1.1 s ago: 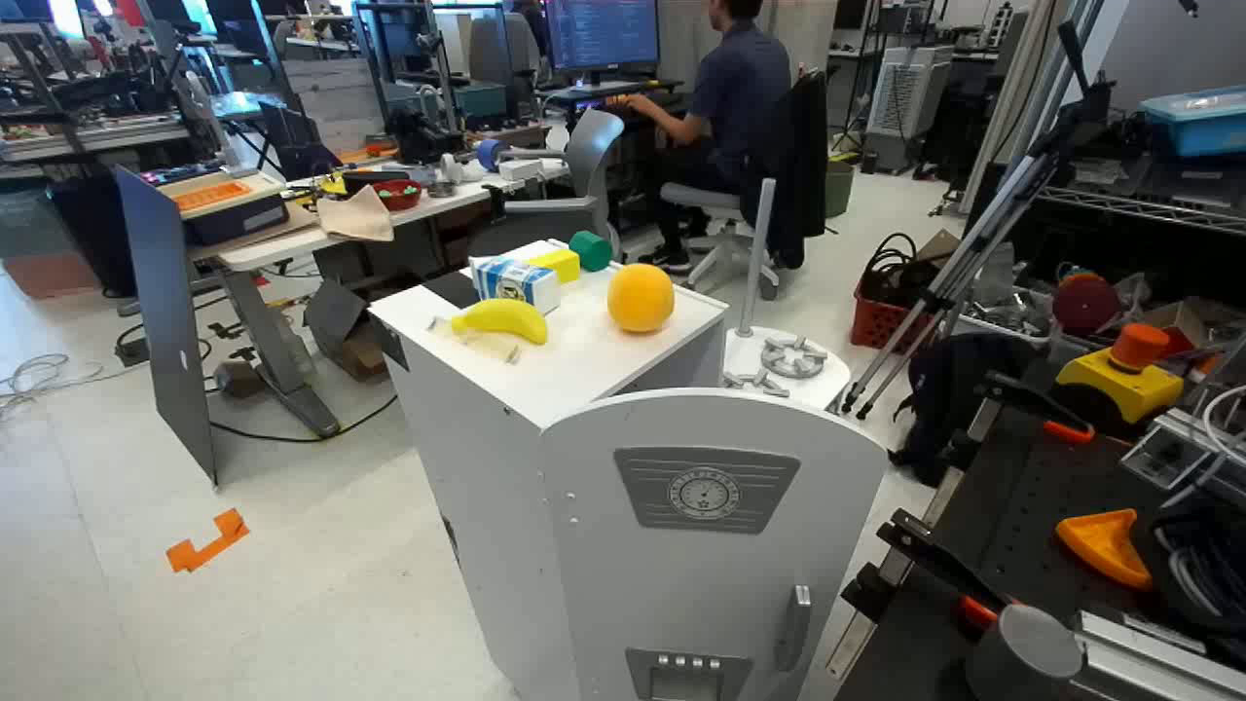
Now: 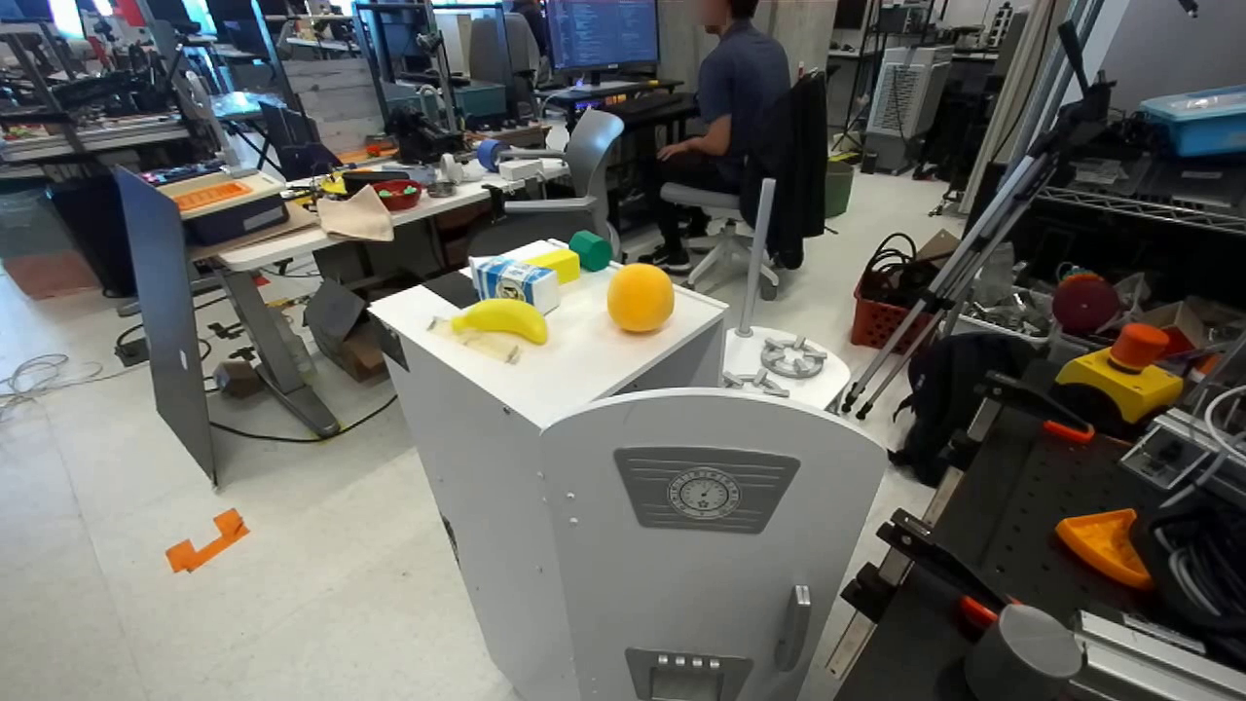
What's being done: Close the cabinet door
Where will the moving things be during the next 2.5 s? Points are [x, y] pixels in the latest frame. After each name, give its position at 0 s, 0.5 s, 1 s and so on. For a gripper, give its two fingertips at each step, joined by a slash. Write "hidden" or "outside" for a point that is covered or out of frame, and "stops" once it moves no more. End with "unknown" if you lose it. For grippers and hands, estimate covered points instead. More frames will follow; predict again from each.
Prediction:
gray toy fridge cabinet door: [705, 547] [705, 547] [705, 547] [704, 545] [691, 518] [645, 487]
gripper: outside [969, 170]/[912, 175] [901, 282]/[827, 335] [846, 331]/[770, 407] [812, 306]/[740, 387] [749, 261]/[673, 330]

